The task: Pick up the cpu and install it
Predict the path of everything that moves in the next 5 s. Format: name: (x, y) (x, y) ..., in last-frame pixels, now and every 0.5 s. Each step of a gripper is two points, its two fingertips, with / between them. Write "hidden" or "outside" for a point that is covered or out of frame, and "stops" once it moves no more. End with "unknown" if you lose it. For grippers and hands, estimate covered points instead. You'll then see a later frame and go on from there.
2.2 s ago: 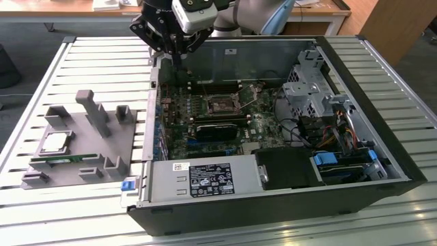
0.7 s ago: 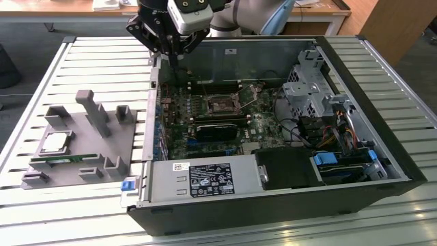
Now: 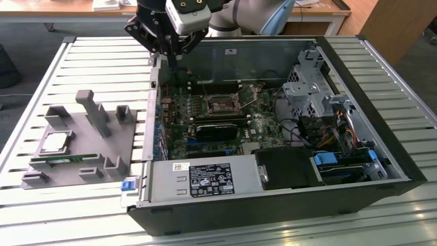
gripper: (175, 74)/(175, 74) (174, 75)/(173, 75) (173, 75)/(172, 75) (172, 75)/(171, 75) (171, 75)/(170, 75) (170, 76)/(169, 76) (169, 76)/(168, 76) (167, 76)/(167, 76) (166, 76)/(166, 76) (164, 76)/(164, 76) (162, 77)/(162, 77)

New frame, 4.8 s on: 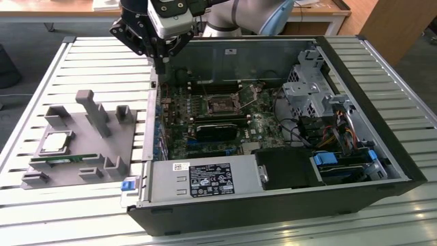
gripper: (163, 77)/(163, 77) (161, 77)/(161, 77) (159, 77)/(158, 77) (156, 77)/(155, 77) (153, 78)/(152, 78) (150, 78)/(150, 78) (148, 78)/(148, 78) (146, 78)/(146, 78) (143, 79)/(143, 79) (140, 79)/(140, 79) (137, 79)/(137, 79)

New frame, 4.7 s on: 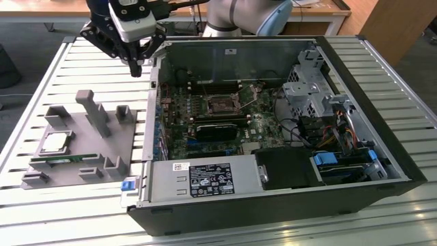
gripper: (139, 79)/(139, 79) (136, 80)/(135, 80) (133, 80)/(133, 80) (130, 80)/(129, 80) (125, 81)/(125, 81) (122, 81)/(121, 81) (118, 81)/(118, 81) (116, 81)/(115, 81) (112, 82)/(111, 82) (107, 82)/(107, 82) (101, 82)/(101, 82)

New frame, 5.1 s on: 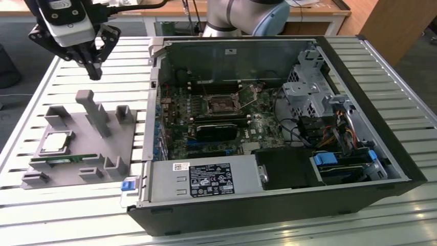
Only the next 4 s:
gripper: (100, 82)/(100, 82) (93, 83)/(93, 83) (86, 83)/(86, 83) (80, 84)/(80, 84) (75, 84)/(75, 84) (70, 85)/(70, 85) (65, 86)/(65, 86) (61, 87)/(60, 87) (57, 88)/(57, 88)

